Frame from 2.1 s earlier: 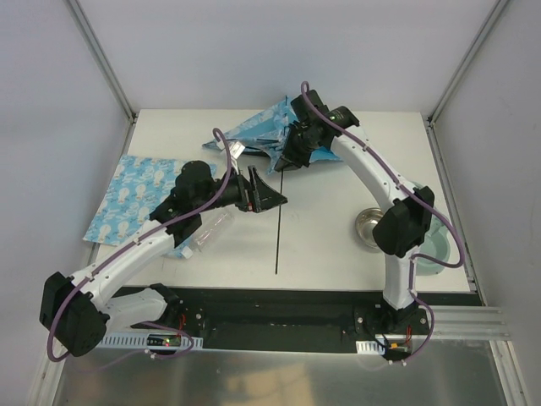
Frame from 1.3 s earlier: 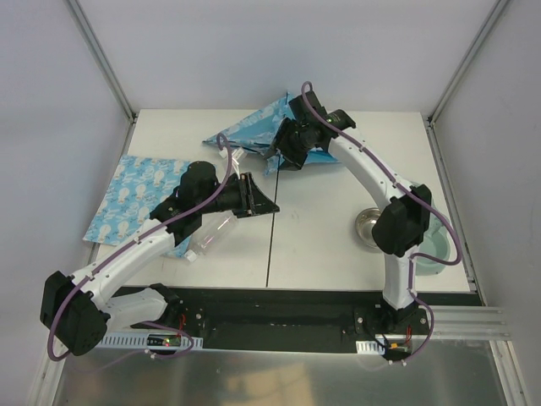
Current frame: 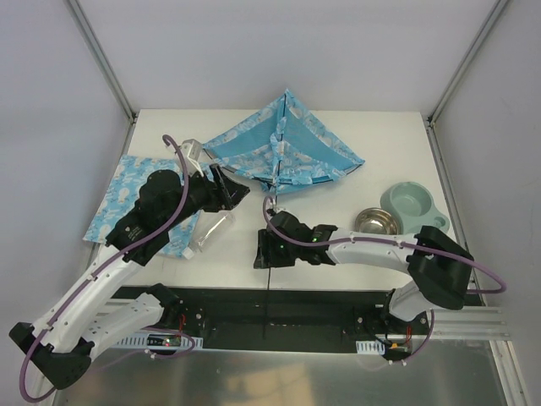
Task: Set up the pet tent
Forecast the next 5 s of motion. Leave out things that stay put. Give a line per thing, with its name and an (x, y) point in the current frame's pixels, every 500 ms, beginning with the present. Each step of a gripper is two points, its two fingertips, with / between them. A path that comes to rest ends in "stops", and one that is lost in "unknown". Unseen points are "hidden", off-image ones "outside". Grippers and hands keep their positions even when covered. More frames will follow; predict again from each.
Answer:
blue patterned pet tent with black poles: (283, 147) (280, 148) (284, 151) (295, 150) (289, 147) (283, 144) (280, 132) (278, 123) (274, 113) stops
robot's left gripper: (231, 187)/(248, 187) (224, 182)/(244, 181) (219, 181)/(241, 180) (217, 179)/(240, 180) (213, 174)/(238, 174) (212, 166)/(239, 168) (214, 163)/(242, 165) (223, 163)/(250, 167) (237, 173)/(261, 182) (256, 198)/(262, 201) (255, 204)/(256, 204)
robot's right gripper: (255, 265)/(269, 264) (262, 267)/(263, 267) (270, 246)/(270, 246) (267, 232)/(267, 232) (266, 221)/(266, 222) (268, 209)/(268, 209) (268, 189)/(268, 189) (264, 168)/(264, 168) (261, 147)/(261, 147) (259, 144)/(259, 145) (258, 150)/(263, 154)

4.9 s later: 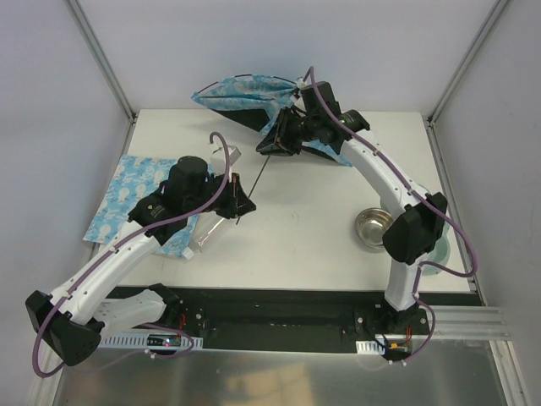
robot's left gripper: (253, 203)/(255, 204) (258, 196)/(259, 197) (260, 192)/(263, 193) (253, 206)/(261, 209) (257, 206)/(258, 206) (257, 200)/(258, 200) (245, 193)/(263, 198) (211, 159)/(241, 162) (227, 144)/(250, 146) (243, 135)/(261, 138) (250, 116)/(266, 121)
robot's right gripper: (259, 149)/(262, 152) (249, 171)/(253, 173) (251, 171)/(252, 171) (253, 177)/(253, 178) (250, 176)/(256, 177) (250, 181)/(253, 182) (253, 184)/(253, 184) (255, 190)/(255, 190) (257, 181)/(257, 181) stops

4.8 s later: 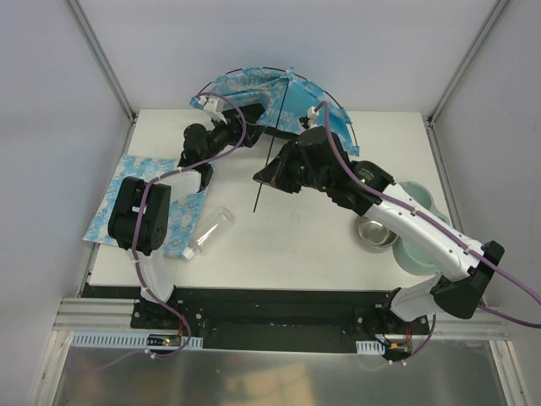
blue patterned pet tent with black poles: (279, 107) (278, 107) (272, 106) (258, 116) (248, 122) (241, 123) (232, 127) (226, 128) (222, 128) (218, 127) (213, 129)
robot's left gripper: (247, 121)/(264, 125) (258, 116)/(271, 121) (267, 125)/(267, 126) (261, 143)/(262, 144) (255, 163)/(255, 163) (246, 176)/(247, 177) (242, 185)/(242, 186) (233, 191)/(234, 192) stops
robot's right gripper: (258, 177)/(258, 177) (257, 177)/(257, 177) (259, 178)/(259, 178) (265, 170)/(265, 170) (257, 148)/(257, 148) (252, 144)/(252, 144) (244, 144)/(244, 144) stops

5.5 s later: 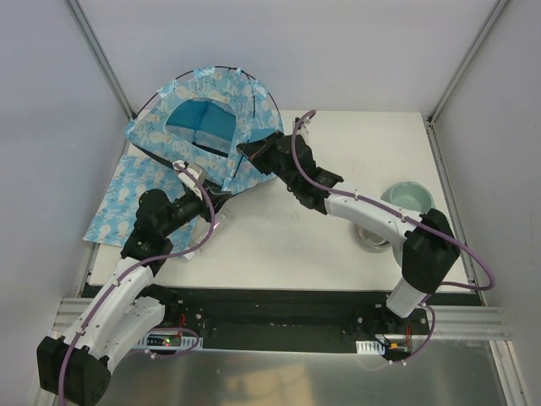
blue patterned pet tent with black poles: (207, 130) (200, 131) (199, 132) (199, 132) (198, 132) (198, 132) (197, 133) (196, 135) stops
robot's right gripper: (242, 145)/(242, 145) (243, 144)/(243, 144) (242, 143)/(242, 143) (242, 144)/(242, 144) (240, 145)/(240, 145) (239, 145)/(239, 145) (237, 146)/(237, 146) (229, 147)/(229, 147) (232, 149)/(232, 149) (223, 152)/(223, 152) (221, 157)/(221, 157)

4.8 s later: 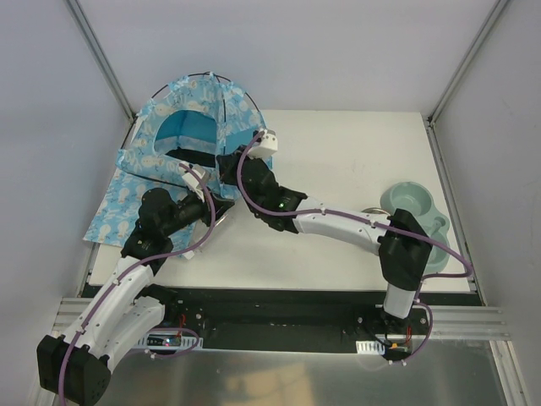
blue patterned pet tent with black poles: (195, 139) (195, 140) (193, 141) (193, 141) (191, 142) (191, 145) (204, 150) (246, 150) (260, 153) (265, 151) (273, 147)
robot's left gripper: (234, 200)/(235, 201) (234, 203)/(235, 204) (232, 204)/(233, 204) (231, 203)/(232, 204) (230, 203)/(231, 203) (227, 201)/(233, 204) (210, 185)/(226, 191) (184, 177)/(206, 179) (181, 179)/(204, 179) (185, 175)/(209, 175) (181, 183)/(205, 181)
robot's right gripper: (222, 156)/(222, 156) (221, 162)/(221, 162) (222, 163)/(222, 163) (220, 163)/(220, 163) (219, 164)/(219, 164) (223, 168)/(223, 168) (239, 179)/(239, 179) (275, 189)/(284, 188) (286, 185)/(304, 183) (263, 184)/(274, 183) (321, 174)/(334, 179)

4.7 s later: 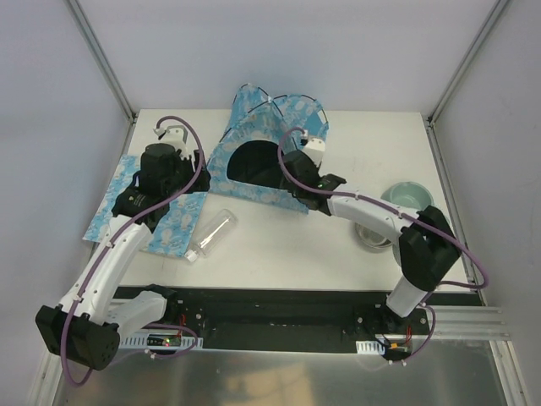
blue patterned pet tent with black poles: (269, 150) (277, 145) stops
blue patterned square mat: (150, 204) (150, 204) (150, 204) (150, 204) (149, 204) (146, 202) (152, 189) (187, 140) (258, 154) (312, 180) (300, 191)
clear plastic bottle: (212, 235) (211, 234) (211, 234) (213, 238) (218, 251) (222, 261) (224, 264) (223, 262) (220, 253) (216, 244) (211, 232)
robot's left gripper: (185, 175)/(208, 175) (178, 187)/(202, 185) (159, 186)/(184, 181) (142, 199)/(166, 191) (141, 209)/(165, 201) (141, 213)/(165, 205) (140, 212)/(165, 204) (138, 208)/(163, 199) (165, 196)/(189, 188) (201, 184)/(223, 182) (216, 179)/(231, 178)
robot's right gripper: (287, 177)/(299, 180) (306, 175)/(322, 181) (216, 180)/(236, 185) (194, 198)/(212, 202) (191, 202)/(208, 205) (187, 207)/(189, 207) (190, 193)/(190, 193) (211, 138)/(211, 138) (303, 143)/(303, 143) (339, 185)/(339, 185) (323, 189)/(323, 189)

